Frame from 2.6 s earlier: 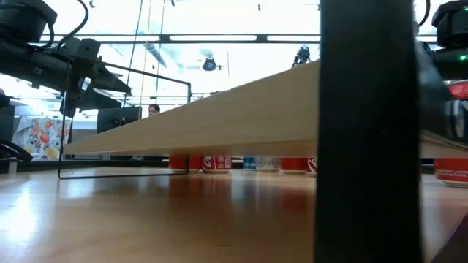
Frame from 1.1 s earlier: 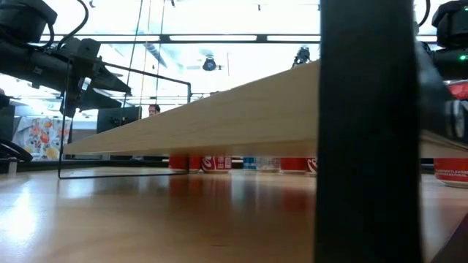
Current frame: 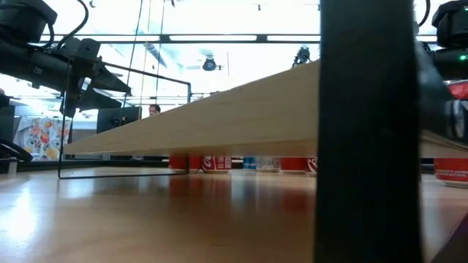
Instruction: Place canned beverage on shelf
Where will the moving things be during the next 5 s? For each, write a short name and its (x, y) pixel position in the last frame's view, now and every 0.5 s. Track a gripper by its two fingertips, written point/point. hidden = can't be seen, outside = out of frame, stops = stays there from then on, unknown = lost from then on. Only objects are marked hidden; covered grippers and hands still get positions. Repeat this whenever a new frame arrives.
robot's left gripper: (121, 105)/(130, 90) (121, 105)/(130, 90) (125, 92)/(133, 74) (125, 94)/(133, 75) (135, 58)/(130, 33) (146, 45)/(146, 20) (168, 33)/(175, 11) (207, 58)/(214, 44) (224, 78)/(230, 67) (218, 83)/(224, 76) (190, 93)/(194, 90)
robot's right gripper: (344, 65)/(351, 74) (344, 65)/(351, 74) (344, 65)/(351, 74) (346, 57)/(352, 69) (347, 45)/(350, 63) (350, 15)/(349, 34) (346, 11)/(347, 29) (339, 18)/(340, 35) (325, 34)/(328, 49) (320, 45)/(325, 54) (321, 50)/(326, 58)

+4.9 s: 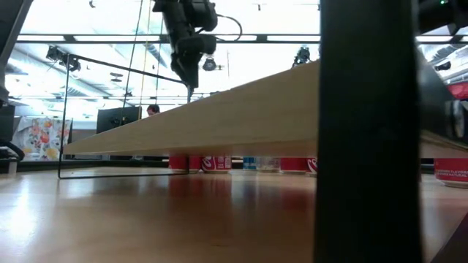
orange Fanta can: hidden hidden hidden hidden hidden hidden hidden hidden (214, 72) (188, 54) (160, 43)
robot's left gripper: (192, 92)/(196, 89) (185, 100)/(188, 96) (191, 103)/(195, 101) (188, 118)/(195, 117) (181, 133)/(189, 131) (182, 137)/(189, 136) (184, 136)/(190, 135) (187, 109)/(194, 106) (206, 64)/(213, 56) (205, 34)/(204, 13) (167, 39)/(140, 17)
robot's right gripper: (321, 48)/(326, 56) (313, 66)/(319, 72) (309, 64)/(316, 70) (309, 64)/(316, 70) (309, 64)/(316, 70) (309, 64)/(316, 70) (307, 58)/(314, 66) stops

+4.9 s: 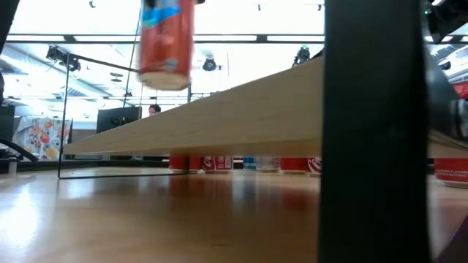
orange Fanta can: (167, 39) (133, 56) (106, 81) (108, 89) (109, 94) stops
robot's left gripper: (174, 35)/(151, 12) (144, 52)/(118, 31) (120, 77)/(93, 63) (121, 84)/(96, 75) (121, 85)/(97, 77) (120, 85)/(95, 78) (121, 85)/(98, 80) (122, 85)/(92, 79) (139, 56)/(117, 43) (162, 77)/(145, 67) (162, 86)/(136, 86)

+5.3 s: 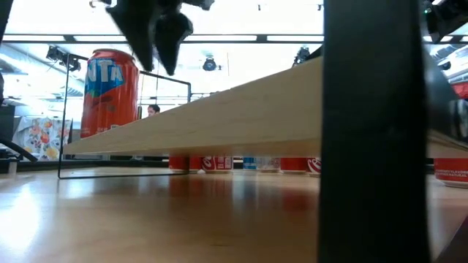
silver Diet Coke can: hidden hidden hidden hidden hidden hidden hidden hidden hidden (233, 80) (232, 56)
robot's left gripper: (174, 76)/(153, 73) (210, 68)/(214, 63) (217, 84)/(229, 78) (211, 91)/(224, 87) (197, 109)/(212, 106) (215, 118)/(233, 115) (213, 131)/(230, 130) (208, 136)/(224, 133) (211, 132)/(223, 130) (229, 83)/(239, 77) (236, 50)/(236, 34)
robot's right gripper: (307, 56)/(312, 65) (308, 60)/(314, 68) (308, 61)/(315, 68) (307, 58)/(313, 66) (305, 61)/(312, 68) (305, 61)/(312, 68) (305, 62)/(312, 68) stops

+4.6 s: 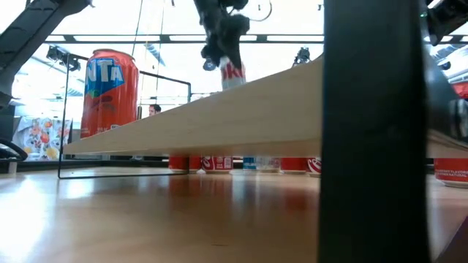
silver Diet Coke can: (233, 80) (231, 50) (221, 24) (165, 38) (132, 46) (116, 62) (115, 69) (112, 79) (115, 80) (117, 82) (119, 83)
robot's left gripper: (230, 74)/(239, 66) (235, 44)/(233, 25) (230, 10)/outside (187, 28)/outside (145, 33)/(114, 1) (136, 54)/(105, 26) (135, 64)/(107, 35) (133, 75)/(104, 46) (135, 75)/(105, 48) (143, 60)/(117, 30) (168, 34)/(153, 7)

